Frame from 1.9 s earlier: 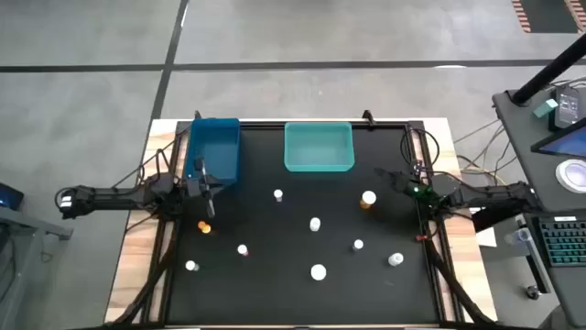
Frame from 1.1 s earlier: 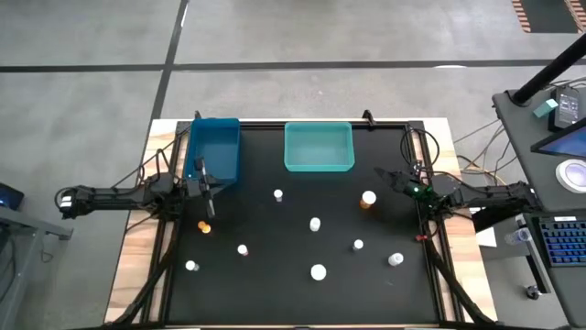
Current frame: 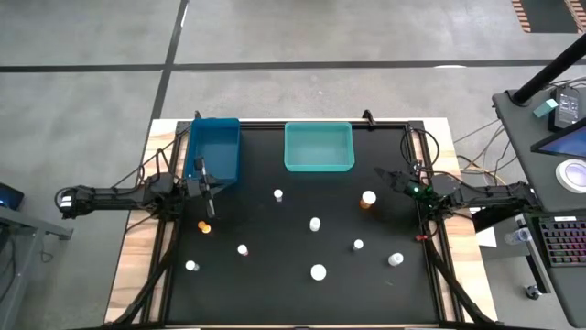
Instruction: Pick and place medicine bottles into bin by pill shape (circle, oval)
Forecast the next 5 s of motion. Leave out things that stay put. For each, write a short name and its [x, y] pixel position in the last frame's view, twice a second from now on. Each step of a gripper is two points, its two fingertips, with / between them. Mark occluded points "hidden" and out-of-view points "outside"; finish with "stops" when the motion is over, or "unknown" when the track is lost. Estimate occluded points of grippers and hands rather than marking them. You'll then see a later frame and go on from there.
left gripper: [233, 182]/[233, 181] [233, 182]/[233, 181] [225, 176]/[225, 174] [219, 172]/[219, 170] [216, 162]/[216, 160] [213, 155]/[212, 153] [210, 154]/[208, 152] [206, 153]/[204, 151] [211, 154]/[209, 152] stops
right gripper: [374, 170]/[375, 168] [375, 167]/[375, 165] [378, 164]/[379, 162] [380, 161]/[382, 158] [383, 154]/[385, 151] [369, 158]/[371, 154] [343, 170]/[344, 166] [317, 182]/[318, 177] [314, 203]/[312, 193] [319, 218]/[316, 206] [318, 223]/[315, 210]

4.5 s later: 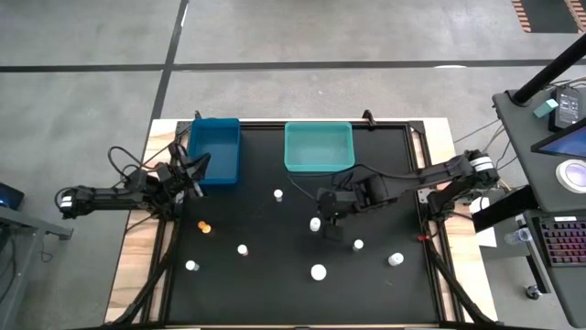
right gripper: [319, 218]/[316, 206] [318, 223]/[315, 210] [318, 227]/[314, 214] [318, 231]/[314, 218] [317, 230]/[314, 220] [317, 229]/[314, 220] [310, 215]/[309, 206] [308, 183]/[308, 174] [305, 150]/[308, 141] [302, 125]/[307, 116] [298, 129]/[303, 121]

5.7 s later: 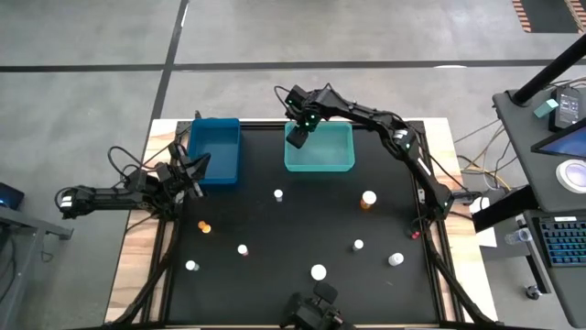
white medicine bottle: hidden hidden hidden [299, 138] hidden hidden hidden [284, 145] [287, 186] [309, 165] [316, 119]
right gripper: [298, 133]/[302, 125] [298, 133]/[302, 125] [295, 129]/[299, 121] [295, 137]/[300, 129] [296, 137]/[302, 130] [294, 138]/[300, 131] [290, 143]/[295, 135] [283, 149]/[284, 140] [295, 192]/[290, 180] [316, 171]/[312, 159] [320, 126]/[324, 116]

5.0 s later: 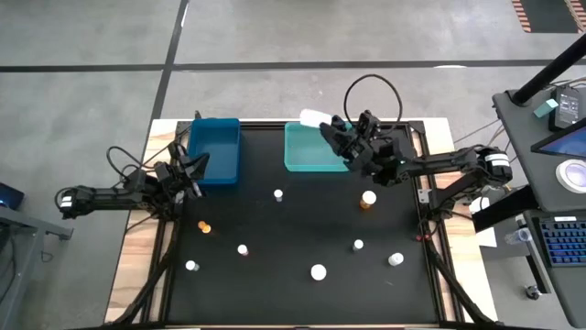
white medicine bottle: [316, 119] [293, 111] hidden hidden [297, 135] [297, 135] hidden [297, 135] stops
left gripper: [211, 154]/[209, 152] [211, 154]/[209, 152] [211, 154]/[209, 152] [211, 154]/[209, 152] [211, 154]/[209, 152] [211, 154]/[209, 152] [211, 154]/[209, 152] [212, 155]/[211, 153] [221, 159]/[220, 158] [250, 170]/[249, 166] [268, 183]/[267, 178]
right gripper: [320, 126]/[324, 116] [293, 116]/[297, 108] [297, 120]/[303, 112] [293, 136]/[300, 129] [292, 139]/[301, 129] [289, 142]/[300, 129] [287, 158]/[291, 143] [306, 180]/[307, 164] [326, 179]/[329, 166] [336, 182]/[339, 174] [344, 182]/[347, 173]

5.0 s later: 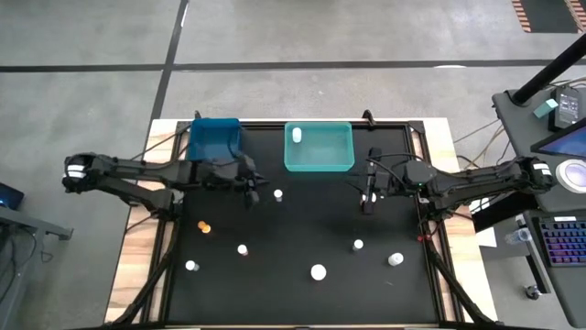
small white-capped vial: [278, 195] [278, 195] hidden hidden hidden hidden [258, 159] hidden hidden hidden hidden
left gripper: [268, 183]/[267, 178] [276, 197]/[276, 186] [277, 202]/[278, 190] [277, 202]/[279, 191] [277, 198]/[279, 192] [273, 189]/[274, 183] [256, 160]/[255, 153] [241, 147]/[238, 141] [227, 134]/[222, 129] [222, 131]/[216, 126] [224, 132]/[217, 127]

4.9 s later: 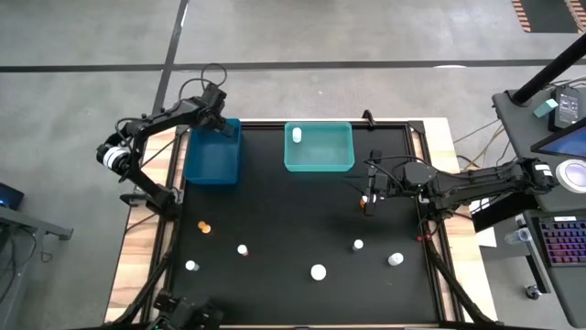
left gripper: [223, 132]/[218, 127] [226, 134]/[215, 125] [226, 128]/[215, 118] [235, 131]/[226, 118] [253, 161]/[249, 146] [267, 209]/[268, 196] [268, 206]/[269, 194] [265, 203]/[266, 192] [257, 199]/[259, 187] stops
right gripper: [342, 182]/[344, 175] [342, 182]/[344, 175] [342, 182]/[344, 175] [343, 182]/[346, 174] [344, 184]/[346, 177] [340, 193]/[341, 188] [350, 223]/[347, 218] [357, 240]/[351, 233] [360, 247]/[352, 237] [361, 249]/[353, 239] [360, 248]/[355, 241]

